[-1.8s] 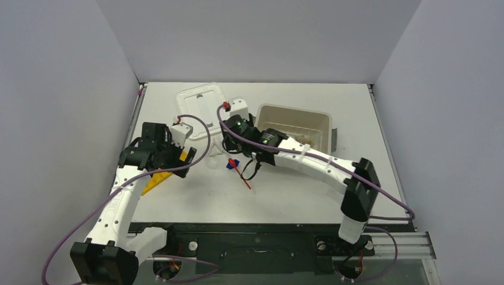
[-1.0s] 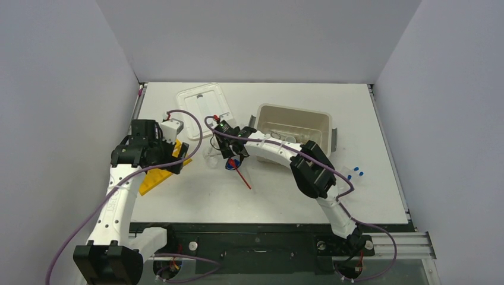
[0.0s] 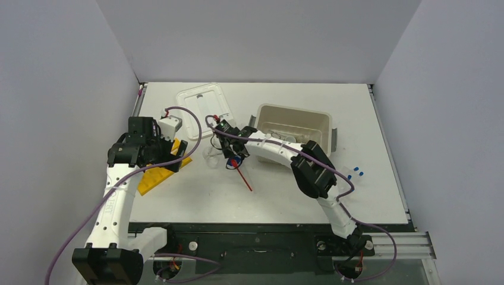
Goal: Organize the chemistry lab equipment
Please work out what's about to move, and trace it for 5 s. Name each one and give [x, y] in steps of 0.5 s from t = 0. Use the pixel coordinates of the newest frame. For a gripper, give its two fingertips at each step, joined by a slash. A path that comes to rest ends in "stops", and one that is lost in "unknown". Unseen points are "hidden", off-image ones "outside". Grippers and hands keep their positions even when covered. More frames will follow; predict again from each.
clear cylinder with blue base: [233, 161] [263, 147] [288, 137] [288, 143] [291, 144] [291, 144] [291, 144] [291, 144] [291, 144] hidden [291, 144]
robot's right gripper: [228, 156]/[230, 155] [247, 110]/[250, 110] [284, 135]/[287, 135] [283, 139]/[287, 139] [283, 139]/[291, 139] [283, 123]/[292, 124] [284, 129]/[286, 129] [271, 139]/[273, 137] [270, 132]/[284, 125] [250, 118]/[264, 113] [211, 157]/[220, 151]

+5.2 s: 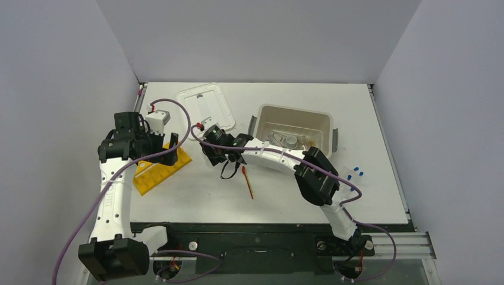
small clear beaker: [212, 159] [212, 158] [214, 153] [221, 140] [296, 134] [304, 144] [304, 144] hidden [304, 144] stops
robot's right gripper: [212, 160]/[221, 156] [211, 152]/[218, 149] [214, 158]/[216, 157] [222, 142]/[223, 141] [290, 121]/[291, 121] [303, 136]/[304, 137] [295, 134]/[305, 136] [224, 119]/[237, 116] [215, 155]/[224, 151] [214, 149]/[221, 147] [216, 152]/[217, 152]

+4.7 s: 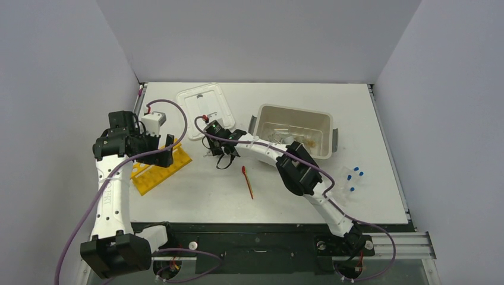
white clay triangle: [214, 150] [214, 144] hidden hidden hidden [300, 146] stops
red and green stacked spoons: [247, 182] [247, 182] [247, 182] [247, 182] [247, 182] [247, 182] [247, 182] [249, 181] [266, 164] [284, 147] [289, 145]
robot's left gripper: [150, 157]/[173, 162] [150, 158]/[173, 162] [152, 161]/[174, 165] [154, 161]/[176, 165] [154, 161]/[176, 165] [154, 161]/[176, 166] [154, 161]/[176, 166] [153, 162]/[175, 166] [160, 160]/[181, 165] [169, 158]/[190, 165] [182, 149]/[202, 157]
robot's right gripper: [214, 152]/[218, 150] [219, 145]/[219, 145] [275, 120]/[275, 119] [307, 149]/[312, 150] [267, 140]/[280, 139] [241, 189]/[251, 182] [241, 184]/[248, 180] [243, 181]/[243, 181] [274, 123]/[274, 123] [284, 135]/[285, 134] [279, 132]/[297, 127]

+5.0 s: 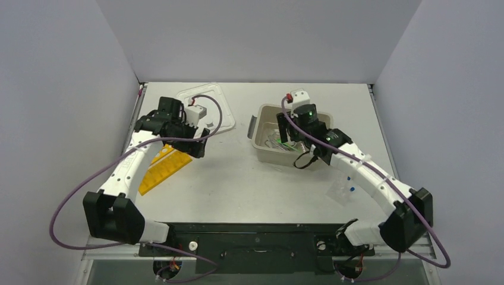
white plastic lid: [205, 111] [205, 111] [205, 111] [204, 110] [194, 118] [198, 120] [205, 122] [217, 129] [223, 136] stops
robot's left gripper: [185, 147]/[204, 156] [202, 132]/[215, 140] [211, 134]/[216, 137] [213, 134]/[214, 135] [213, 137]/[213, 137] [212, 126]/[212, 126] [210, 143]/[210, 143] [204, 155]/[204, 155] [202, 161]/[202, 161] [202, 164]/[202, 164] [199, 140]/[202, 156]
robot's right gripper: [280, 134]/[297, 130] [290, 152]/[306, 151] [289, 153]/[302, 153] [289, 146]/[302, 146] [289, 145]/[302, 145] [275, 143]/[292, 136] [263, 139]/[275, 121] [251, 149]/[260, 126] [245, 146]/[250, 120] [234, 164]/[233, 141] [227, 155]/[227, 153]

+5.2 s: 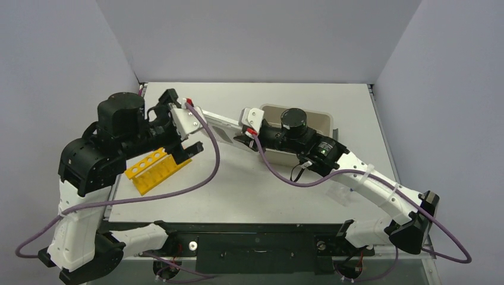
white plastic lid: [225, 128] [265, 103] [291, 111] [296, 122] [289, 129] [287, 135] stops
robot's left gripper: [187, 112]/[202, 142] [168, 88]/[196, 106] [194, 129]/[213, 144] [204, 135]/[221, 150] [208, 132]/[225, 148] [218, 141]/[233, 157] [228, 142]/[241, 157] [234, 123]/[249, 138] [240, 113]/[255, 127] [228, 110]/[245, 123] [221, 129]/[238, 141]
robot's right gripper: [232, 142]/[233, 140] [269, 114]/[270, 113] [296, 116]/[296, 117] [308, 128]/[310, 131] [304, 140]/[310, 151] [316, 144]/[326, 159] [327, 132]/[339, 147] [321, 121]/[334, 134] [318, 115]/[330, 128] [316, 122]/[331, 133] [315, 125]/[328, 134]

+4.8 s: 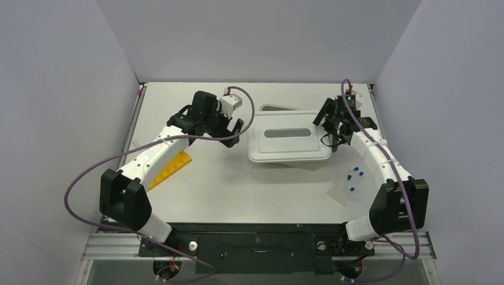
white plastic lid: [289, 135] [291, 135] [288, 130] [285, 126] [267, 123] [255, 124] stops
beige plastic bin: [293, 135] [292, 135] [289, 134] [285, 133] [267, 131] [255, 131] stops
robot's left gripper: [222, 128]/[239, 140] [221, 126]/[238, 138] [224, 123]/[241, 135] [230, 114]/[247, 126] [198, 114]/[218, 124] [190, 118]/[210, 125] [201, 117]/[219, 122] [213, 122]/[228, 127] [214, 129]/[228, 135] [206, 114]/[225, 120] [208, 127]/[224, 128]
robot's right gripper: [314, 125]/[329, 134] [318, 125]/[329, 132] [325, 126]/[331, 133] [325, 127]/[329, 132] [288, 121]/[293, 124] [286, 125]/[291, 127] [285, 128]/[293, 131] [287, 131]/[296, 134] [287, 132]/[299, 136] [291, 123]/[297, 125] [275, 130]/[278, 131]

